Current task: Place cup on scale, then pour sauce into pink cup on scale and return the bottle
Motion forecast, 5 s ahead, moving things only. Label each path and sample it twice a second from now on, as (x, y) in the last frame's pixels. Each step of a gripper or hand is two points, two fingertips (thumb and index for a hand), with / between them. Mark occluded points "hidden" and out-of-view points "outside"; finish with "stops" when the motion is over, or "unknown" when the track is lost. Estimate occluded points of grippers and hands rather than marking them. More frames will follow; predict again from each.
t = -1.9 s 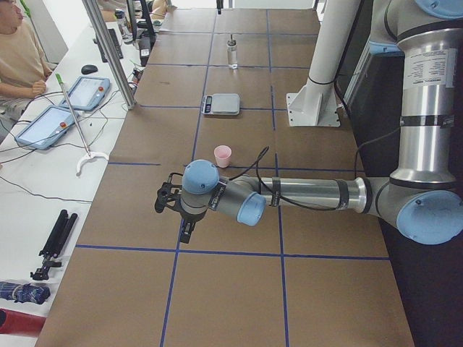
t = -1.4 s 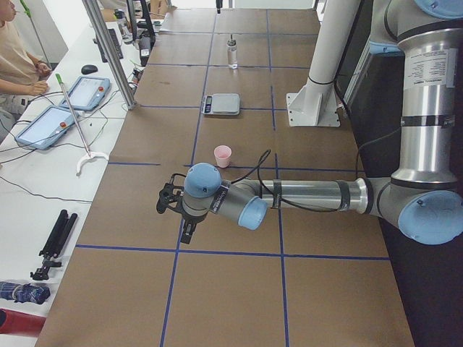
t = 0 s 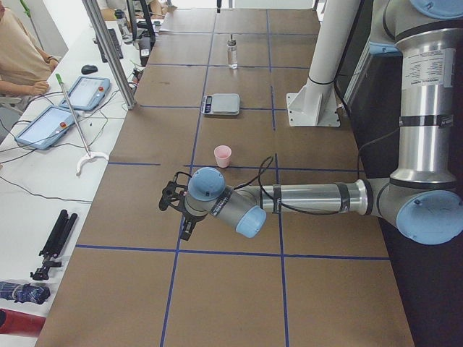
pink cup: (223, 156) (223, 156) (223, 156) (223, 156) (223, 156) (223, 156) (223, 151) (225, 136) (229, 114) (232, 93) (230, 94)
person's right hand: (45, 82)/(49, 87) (58, 65)/(63, 70) (64, 59)/(68, 63) (65, 59)/(69, 63) (65, 59)/(69, 63) (65, 59)/(69, 63) (65, 59)/(69, 63) (65, 59)/(69, 63) (65, 59)/(69, 63) (65, 59)/(69, 63) (59, 61)/(64, 65)
robot's left gripper: (186, 233)/(195, 209) (194, 207)/(202, 186) (209, 172)/(214, 154) (217, 161)/(220, 144) (220, 163)/(223, 149) (223, 166)/(224, 154) (225, 160)/(225, 159) (226, 142)/(226, 141) (234, 110)/(234, 109) (234, 98)/(234, 97) (231, 97)/(231, 97)

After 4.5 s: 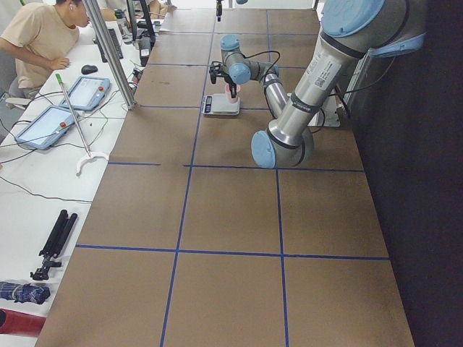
person's right hand: (65, 59)/(69, 63) (59, 60)/(64, 65) (53, 62)/(58, 67) (49, 64)/(54, 68) outside outside outside outside outside outside outside
robot's left gripper: (234, 98)/(234, 97) (231, 97)/(231, 96) (229, 98)/(229, 98) (229, 98)/(229, 98) (227, 99)/(227, 98) (227, 99)/(227, 98) (229, 97)/(229, 87) (225, 98)/(224, 87) (219, 104)/(219, 92) stops
robot's right gripper: (221, 24)/(219, 19) (221, 24)/(220, 20) (221, 24)/(220, 20) (221, 24)/(220, 20) (221, 24)/(220, 20) (221, 24)/(220, 20) (220, 24)/(220, 19) (224, 24)/(224, 21) (233, 26)/(233, 25) (240, 31)/(240, 29) (244, 40)/(244, 35)

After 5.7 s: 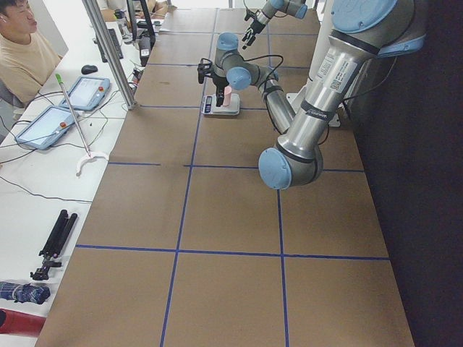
robot's right gripper: (245, 49)/(244, 42) (242, 55)/(242, 48) (240, 58)/(240, 50) (237, 61)/(237, 53) (237, 61)/(237, 54) (235, 66)/(235, 58) (233, 66)/(233, 58) (232, 65)/(232, 58) (231, 63)/(231, 57) (229, 61)/(229, 56) (224, 63)/(224, 56)

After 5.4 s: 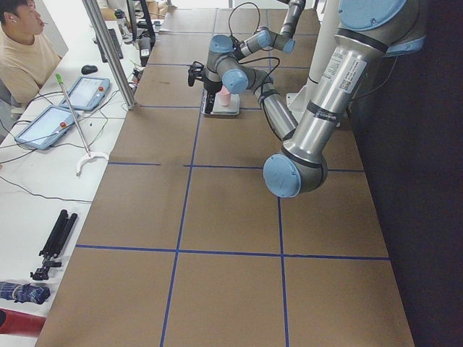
robot's left gripper: (208, 113)/(210, 101) (207, 129)/(210, 117) (206, 136)/(211, 124) stops
robot's right gripper: (219, 70)/(219, 62) (218, 70)/(218, 60) (222, 72)/(222, 61) (224, 71)/(223, 60) (225, 68)/(223, 57) (224, 69)/(222, 58) (224, 68)/(221, 57) (224, 65)/(221, 54) (223, 63)/(221, 52) stops

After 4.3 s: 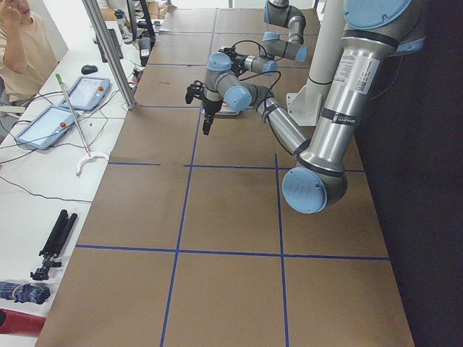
robot's left gripper: (206, 134)/(211, 122) (206, 134)/(211, 122) (206, 134)/(210, 121) (206, 133)/(210, 121) (206, 133)/(210, 120) (204, 131)/(209, 119) (203, 129)/(208, 117) (202, 128)/(206, 115) (201, 127)/(206, 114) (200, 126)/(204, 113) (198, 122)/(202, 109)
robot's right gripper: (223, 62)/(221, 52) (222, 61)/(220, 51) (221, 60)/(219, 50) (221, 59)/(219, 49) (220, 59)/(218, 48) (221, 63)/(220, 51) (224, 71)/(224, 60) (224, 66)/(225, 56) (222, 64)/(223, 56) stops

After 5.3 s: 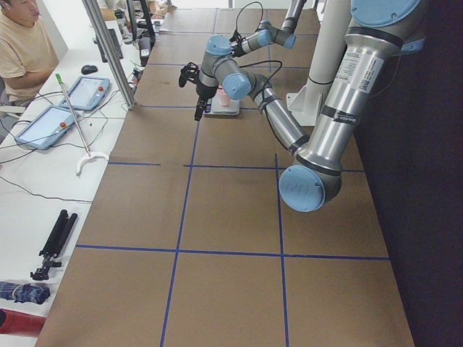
robot's right gripper: (221, 63)/(223, 57) (224, 65)/(225, 59) (224, 66)/(226, 60) (224, 67)/(226, 61) (225, 67)/(226, 61) (225, 67)/(227, 59) (229, 63)/(231, 55) (234, 64)/(235, 56) (242, 62)/(242, 53) (246, 58)/(245, 49) (242, 50)/(239, 40)

